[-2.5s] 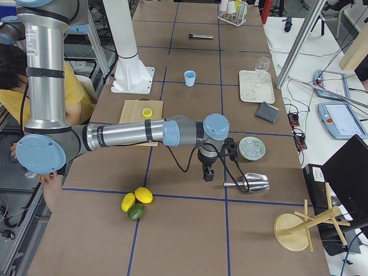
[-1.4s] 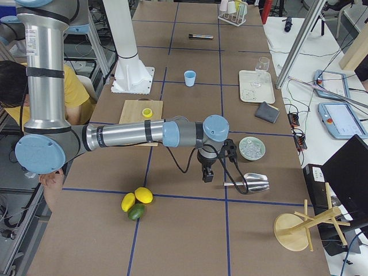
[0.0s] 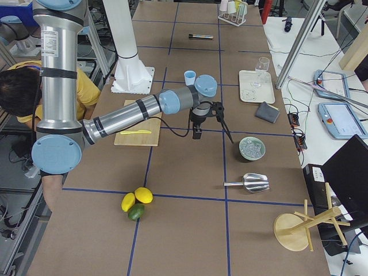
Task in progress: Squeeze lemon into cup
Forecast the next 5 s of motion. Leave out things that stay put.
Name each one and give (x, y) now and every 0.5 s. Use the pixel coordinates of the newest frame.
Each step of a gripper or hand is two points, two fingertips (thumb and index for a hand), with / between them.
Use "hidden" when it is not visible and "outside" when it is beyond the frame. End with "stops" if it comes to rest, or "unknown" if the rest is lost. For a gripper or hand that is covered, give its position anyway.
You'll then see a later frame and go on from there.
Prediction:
hand on the left: outside outside outside outside outside outside outside (18, 110)/(24, 114) (27, 123)/(29, 129) (35, 137)/(35, 144) (42, 140)/(41, 147)
hand on the right: outside outside outside outside outside outside outside (22, 109)/(21, 114) (27, 123)/(25, 129) (32, 137)/(29, 143) (37, 141)/(35, 146)
robot's right gripper: (193, 122)/(194, 138) (183, 104)/(184, 118) (167, 100)/(168, 113) (153, 101)/(154, 112) (149, 103)/(149, 114) (149, 106)/(148, 117) (148, 108)/(148, 118) (148, 109)/(147, 118) (147, 110)/(147, 117) (147, 109)/(147, 116) (147, 107)/(147, 112)

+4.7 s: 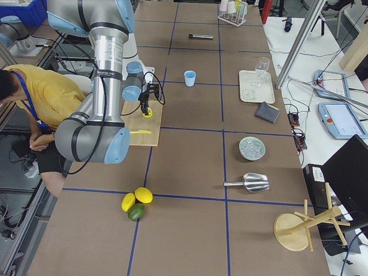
yellow lemon slice: (149, 110) (149, 108) (149, 106) (157, 99) (167, 91) (180, 81) (194, 70) (193, 70) (192, 71) hidden hidden
hand on the left: (38, 141)/(37, 149) (44, 139)/(44, 146) (50, 137)/(51, 143) (53, 137)/(54, 143) (54, 137)/(55, 143) (56, 136)/(57, 143) (59, 136)/(60, 142) (63, 141)/(64, 148) (67, 147)/(68, 154) (65, 148)/(67, 157) (63, 148)/(66, 159)
hand on the right: (33, 143)/(31, 148) (39, 140)/(37, 145) (44, 137)/(44, 142) (47, 138)/(46, 143) (50, 139)/(48, 145) (52, 140)/(50, 146) (54, 140)/(53, 146) (61, 144)/(60, 150) (67, 148)/(67, 155) (64, 150)/(66, 158) (62, 151)/(65, 160)
robot's right gripper: (147, 108)/(147, 115) (147, 106)/(147, 111) (148, 103)/(147, 109) (152, 97)/(152, 103) (164, 88)/(163, 95) (181, 77)/(180, 83) (193, 67)/(192, 74) (193, 68)/(191, 75) (192, 68)/(190, 75) (191, 66)/(189, 75) (195, 72)/(192, 83)

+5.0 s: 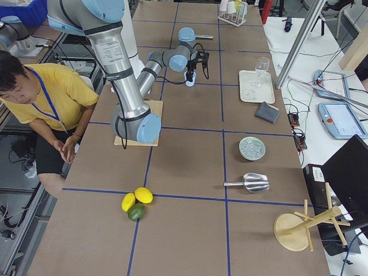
metal muddler with black tip: (201, 37) (201, 37) (201, 37) (201, 37) (202, 37) (204, 36) (204, 39) (203, 43) (201, 46) (199, 48) (198, 52)
robot's left gripper: outside (209, 14)/(208, 18) (208, 26)/(207, 31) (208, 33)/(206, 38) (207, 36)/(207, 38) (210, 36)/(209, 37) (213, 39)/(211, 40) (214, 38)/(212, 39) (209, 39)/(206, 40) (202, 45)/(199, 46) (202, 49)/(200, 51)
robot's right gripper: (194, 70)/(191, 82) (199, 88)/(197, 101) (199, 92)/(198, 105) (199, 92)/(198, 105) (199, 92)/(198, 105) (199, 91)/(198, 104) (198, 91)/(197, 104) (196, 93)/(195, 106) (198, 93)/(196, 107) stops

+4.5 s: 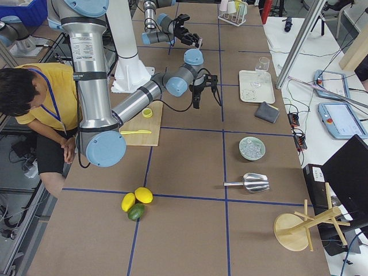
metal muddler with black tip: (198, 48) (197, 53) (197, 57) hidden hidden hidden (196, 49) (203, 44) (211, 39) (218, 33) (211, 30)
hand on the left: (69, 147)/(71, 156) (69, 147)/(71, 157) (69, 147)/(71, 157) (66, 141)/(68, 151) (63, 136)/(65, 146) (60, 134)/(56, 144) (55, 135)/(44, 145) (58, 137)/(49, 148) (60, 140)/(55, 150) (62, 142)/(62, 153) (59, 141)/(58, 151)
hand on the right: (63, 148)/(65, 160) (64, 150)/(67, 162) (65, 151)/(69, 164) (61, 145)/(65, 158) (57, 139)/(61, 153) (55, 136)/(55, 148) (53, 137)/(49, 143) (55, 140)/(53, 148) (56, 143)/(57, 153) (58, 146)/(61, 158) (56, 146)/(59, 158)
robot's left gripper: (202, 45)/(199, 46) (202, 50)/(200, 51) (202, 55)/(200, 56) (202, 60)/(199, 61) (201, 61)/(198, 63) (201, 61)/(198, 63) (200, 48)/(197, 50) (213, 28)/(210, 30) (225, 37)/(223, 39) (228, 30)/(226, 32) (217, 26)/(217, 27)
robot's right gripper: (199, 95)/(197, 108) (199, 95)/(198, 108) (200, 95)/(198, 108) (200, 94)/(199, 107) (201, 93)/(199, 107) (201, 93)/(199, 107) (202, 93)/(200, 107) (202, 93)/(201, 107) (203, 94)/(201, 107) (206, 97)/(204, 110) (206, 99)/(204, 112)

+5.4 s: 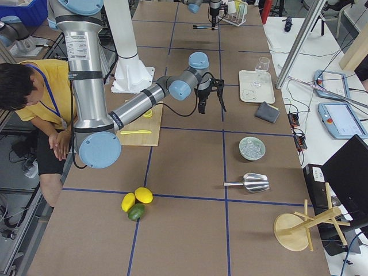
metal muddler with black tip: (205, 27) (204, 30) (202, 33) (201, 36) stops
hand on the left: (57, 140)/(55, 150) (59, 132)/(57, 142) (61, 125)/(58, 135) (63, 118)/(59, 127) (63, 116)/(60, 126) (64, 115)/(61, 124) (60, 116)/(57, 125) (56, 117)/(53, 125) (50, 121)/(48, 128) (45, 124)/(45, 131) outside
hand on the right: (55, 146)/(57, 158) (54, 141)/(54, 152) (53, 137)/(51, 147) (53, 132)/(48, 141) (52, 131)/(47, 139) (51, 129)/(46, 138) (46, 130)/(41, 138) (40, 130)/(36, 138) (39, 130)/(39, 138) (41, 131)/(45, 138) outside
robot's left gripper: (212, 27)/(212, 29) (210, 32)/(210, 34) (208, 35)/(208, 37) (207, 36)/(207, 38) (207, 37)/(207, 39) (207, 37)/(207, 39) (207, 35)/(207, 40) (212, 28)/(211, 32) (220, 4)/(218, 8) outside outside
robot's right gripper: (206, 99)/(203, 113) (205, 99)/(203, 113) (206, 100)/(203, 113) (206, 99)/(203, 113) (206, 99)/(203, 113) (206, 99)/(203, 113) (206, 99)/(203, 112) (208, 99)/(206, 113) (218, 120)/(219, 137) (217, 157)/(222, 176) (215, 165)/(220, 184)

